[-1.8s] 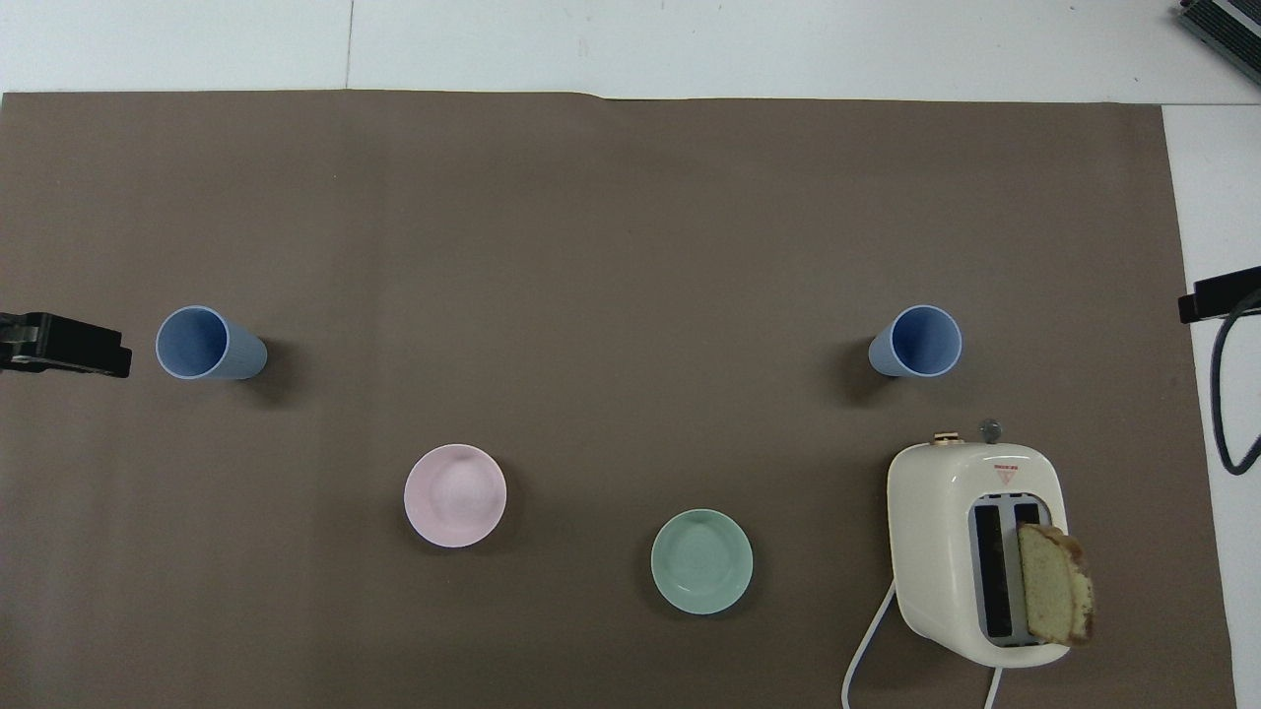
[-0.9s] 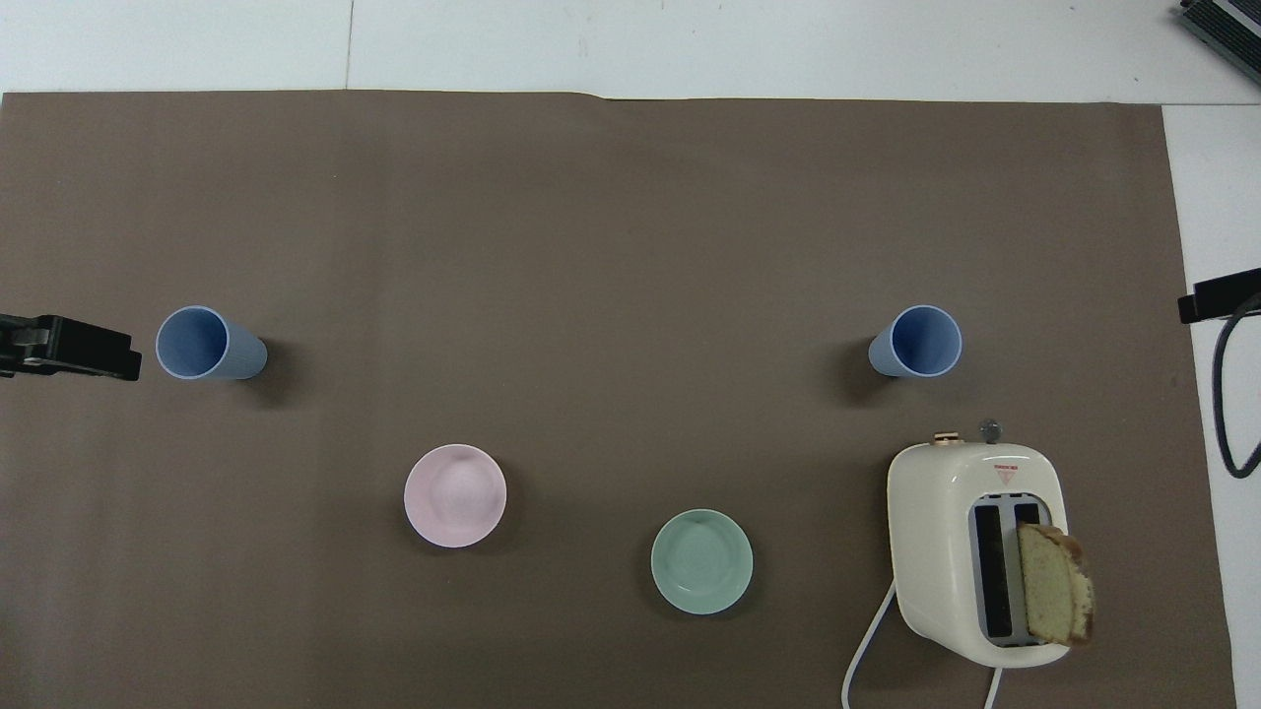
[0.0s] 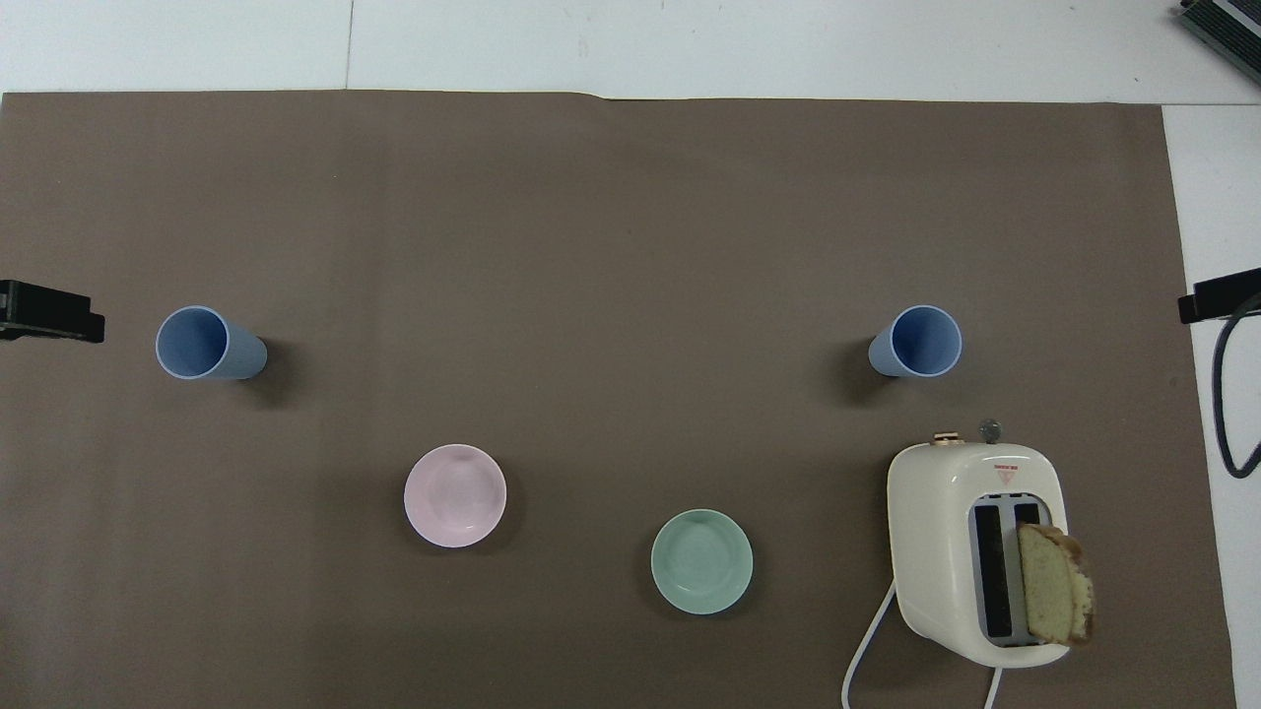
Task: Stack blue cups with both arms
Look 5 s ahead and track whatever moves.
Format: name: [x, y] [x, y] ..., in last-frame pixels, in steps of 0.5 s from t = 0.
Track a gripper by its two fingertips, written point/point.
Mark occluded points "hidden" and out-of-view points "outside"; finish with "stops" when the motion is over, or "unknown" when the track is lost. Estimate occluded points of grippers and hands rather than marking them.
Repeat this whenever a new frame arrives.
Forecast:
blue cup: [209, 345] [209, 345] [209, 345] [209, 345] [209, 345] [196, 320] [270, 283] [445, 297] [566, 327] [573, 337] [577, 345]
robot's left gripper: [33, 295]/outside [94, 282]/[3, 299] [161, 318]/[81, 333] [183, 325]/[107, 340] [172, 330]/[131, 338] [147, 318]/[143, 320] [206, 282]/[201, 284] [394, 300]/[389, 302] [525, 328]/[521, 330] [539, 341]/[535, 343] [543, 347]/[539, 349]

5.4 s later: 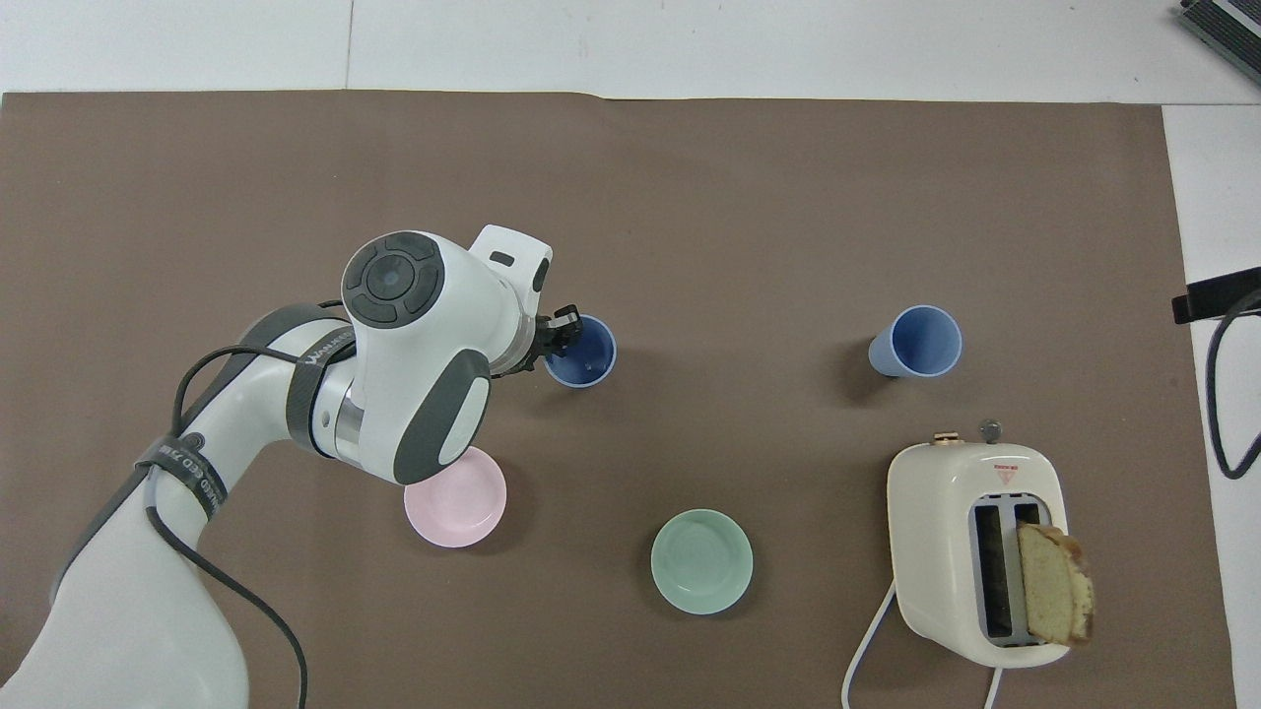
blue cup: [916, 343] [916, 343] [916, 343] [916, 343] [916, 343] [916, 343] [916, 343] [916, 343] [914, 338] [883, 296] [754, 282]
robot's left gripper: [556, 333]/[509, 354] [425, 295]/[344, 320] [301, 314]/[209, 315] [220, 325]/[112, 318] [161, 351]/[44, 342] [134, 336]/[11, 328] [129, 342]/[5, 334] [127, 349]/[4, 342] stops
robot's right gripper: outside/[1182, 310] outside/[1161, 313] [1177, 287]/[1084, 297] [1069, 270]/[991, 279] [1017, 285]/[944, 295] [991, 307]/[922, 321] [977, 321]/[914, 335] [944, 331]/[933, 334] [943, 327]/[939, 327] [913, 287]/[909, 288] [786, 278]/[781, 278]

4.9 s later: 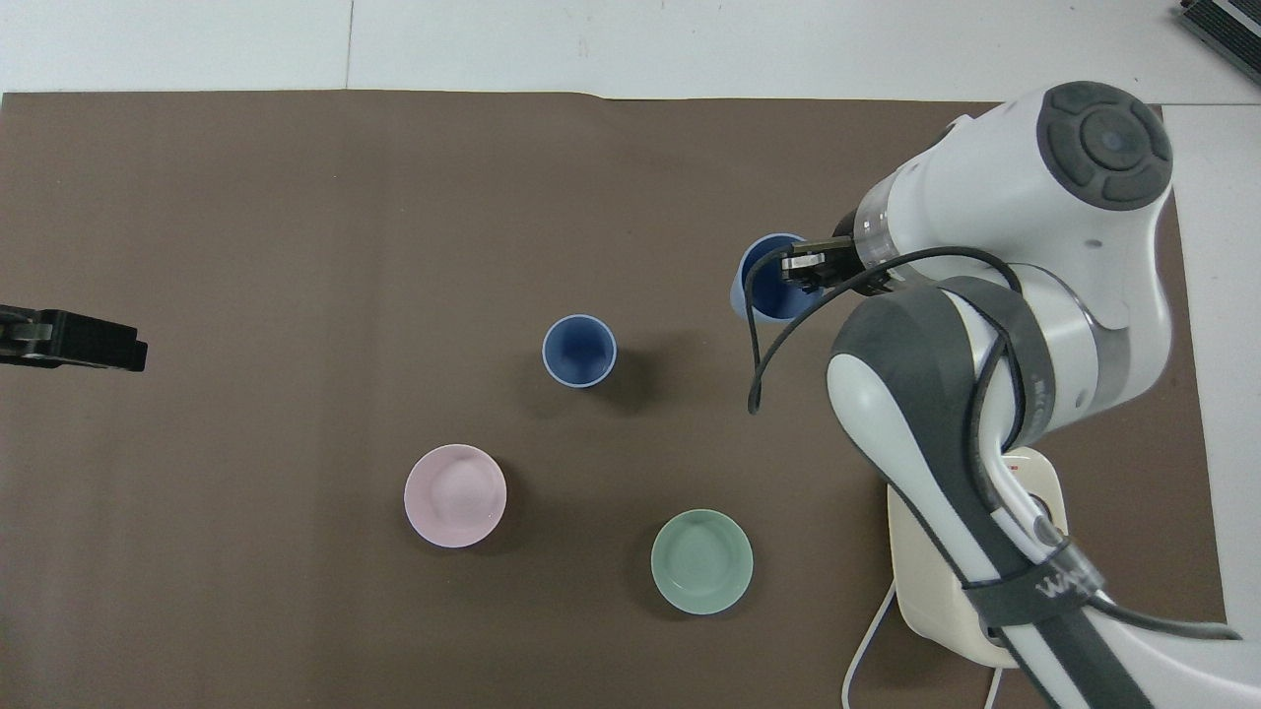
blue cup: [776, 280] [662, 294] [609, 314] [589, 319] [580, 325] [575, 336] [577, 344] stops
robot's right gripper: [811, 280]/[806, 280] [697, 297]/[692, 297] [639, 320]/[634, 320] [627, 317]/[623, 318] [623, 321]/[619, 322] [614, 334]/[609, 334] [618, 343]/[614, 343] [621, 342]/[613, 343] [648, 335]/[592, 338] [733, 299]/[656, 302] [897, 262]/[815, 267]

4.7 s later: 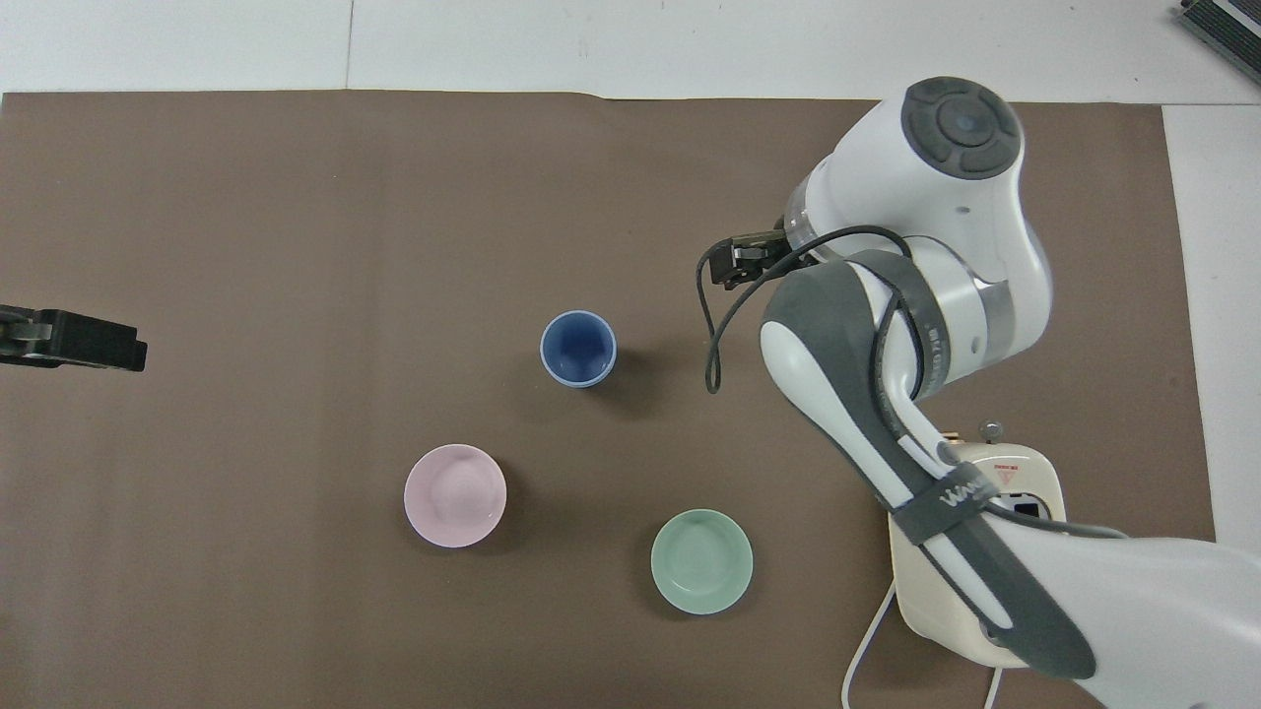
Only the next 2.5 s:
robot's right gripper: [802, 276]/[725, 280] [947, 260]/[863, 262] [1082, 263]/[990, 258] [1142, 268]/[1040, 263] stops

